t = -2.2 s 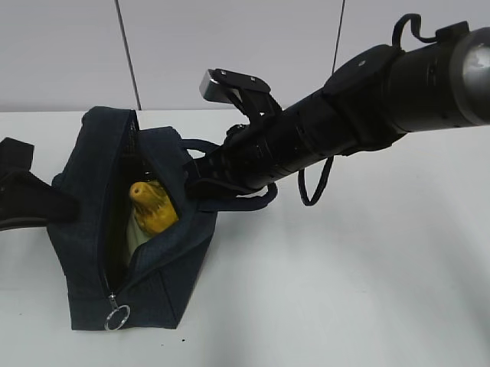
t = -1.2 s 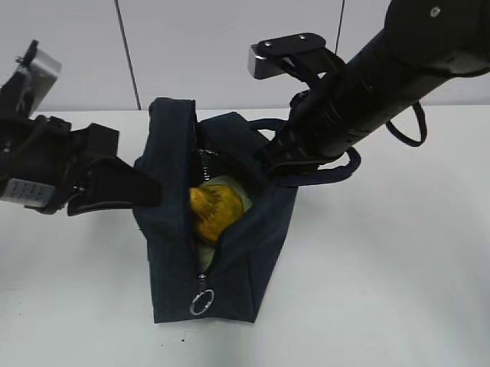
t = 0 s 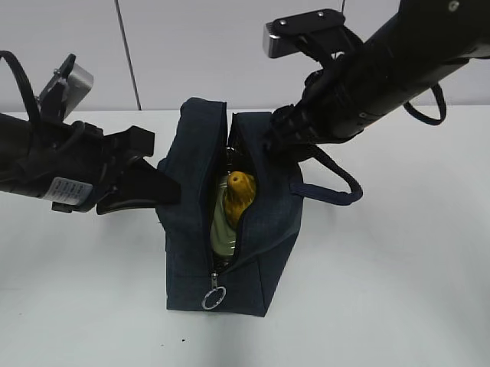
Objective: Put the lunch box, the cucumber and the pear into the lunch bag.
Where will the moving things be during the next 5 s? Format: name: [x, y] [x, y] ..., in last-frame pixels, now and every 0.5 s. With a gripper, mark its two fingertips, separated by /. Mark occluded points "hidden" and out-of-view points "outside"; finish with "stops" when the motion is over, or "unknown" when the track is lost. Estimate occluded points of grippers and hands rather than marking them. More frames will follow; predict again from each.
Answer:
robot's right gripper: [269, 155]/[300, 140] [292, 118]/[318, 105] [285, 227]/[302, 205] [285, 319]/[299, 288] outside/[288, 338] [248, 345]/[258, 317] [226, 321]/[234, 292] [219, 321]/[226, 294] [209, 321]/[217, 290] [208, 322]/[217, 287] [211, 307]/[213, 300]

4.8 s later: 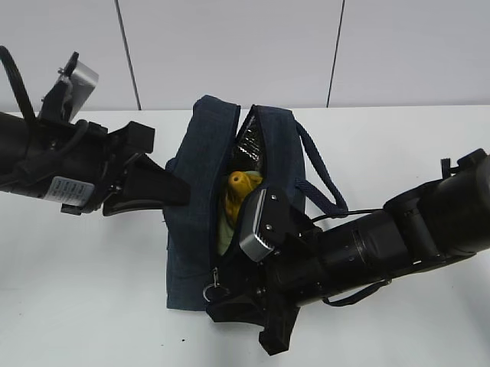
dark blue lunch bag: [232, 206] [230, 206] [228, 206] [227, 206] [227, 206] [227, 205] [226, 200] [226, 196] [225, 200] [224, 205] [223, 211]
robot's left gripper: [190, 196]/[190, 196] [184, 190]/[184, 190] [180, 189]/[180, 189] [180, 190]/[180, 190] [181, 196]/[183, 195] [174, 208]/[196, 205] [177, 211]/[194, 211] [188, 206]/[204, 207] [193, 213]/[194, 213] [183, 233]/[184, 233] [183, 243]/[183, 243]
robot's right gripper: [210, 312]/[214, 295] [212, 306]/[212, 305] [213, 300]/[213, 300] [212, 266]/[212, 266] [206, 226]/[206, 225] [205, 217]/[205, 217] [211, 191]/[211, 191] [205, 163]/[205, 162] [207, 162]/[208, 162] [216, 147]/[216, 147] [229, 112]/[230, 111]

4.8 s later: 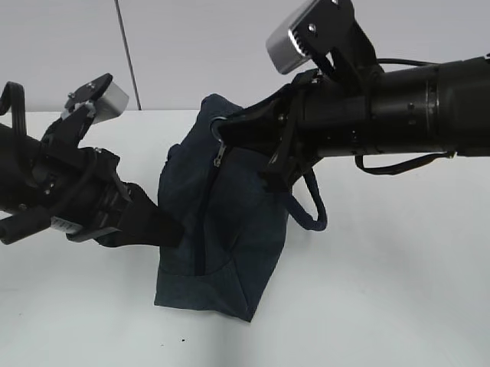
dark blue lunch bag: [223, 208] [222, 215] [221, 219] [219, 221] [217, 224] [214, 217] [210, 207] [208, 205] [206, 211] stops
robot's left gripper: [182, 238]/[182, 238] [182, 248]/[182, 248] [177, 257]/[178, 257] [175, 263]/[175, 263] [166, 271]/[167, 271] [170, 247]/[180, 250] [178, 158]/[198, 157] [182, 164]/[203, 163] [151, 158]/[168, 156] [150, 92]/[170, 83] [179, 95]/[197, 87]
robot's right gripper: [226, 129]/[226, 129] [226, 108]/[227, 107] [238, 90]/[238, 90] [238, 85]/[238, 85] [235, 85]/[235, 85] [233, 93]/[234, 93] [234, 93]/[234, 93] [240, 90]/[240, 90] [248, 85]/[248, 85] stops

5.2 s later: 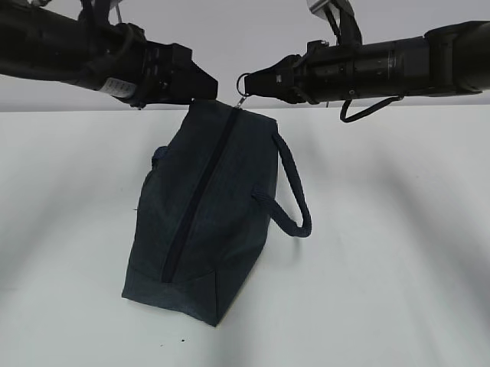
dark blue lunch bag: [205, 211] [206, 212] [206, 214] [203, 208] [200, 203] [201, 203] [198, 203] [192, 205] stops
robot's left gripper: [198, 96]/[216, 90] [205, 111]/[212, 110] [215, 121]/[217, 120] [212, 108]/[213, 107] [211, 103]/[213, 103] [212, 101]/[214, 101] [217, 112]/[219, 112] [197, 102]/[212, 99] [169, 66]/[189, 68] [64, 97]/[90, 106] outside
robot's right gripper: [248, 85]/[248, 85] [248, 85]/[248, 85] [256, 90]/[256, 90] [257, 104]/[257, 104] [256, 118]/[257, 118] [256, 112]/[262, 112] [256, 80]/[274, 78] [270, 100]/[284, 95] [333, 114]/[351, 109] [411, 80]/[436, 75] outside

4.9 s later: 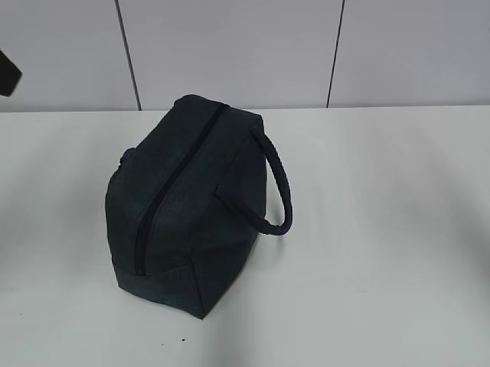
robot's left gripper: outside/[16, 84] outside outside stops

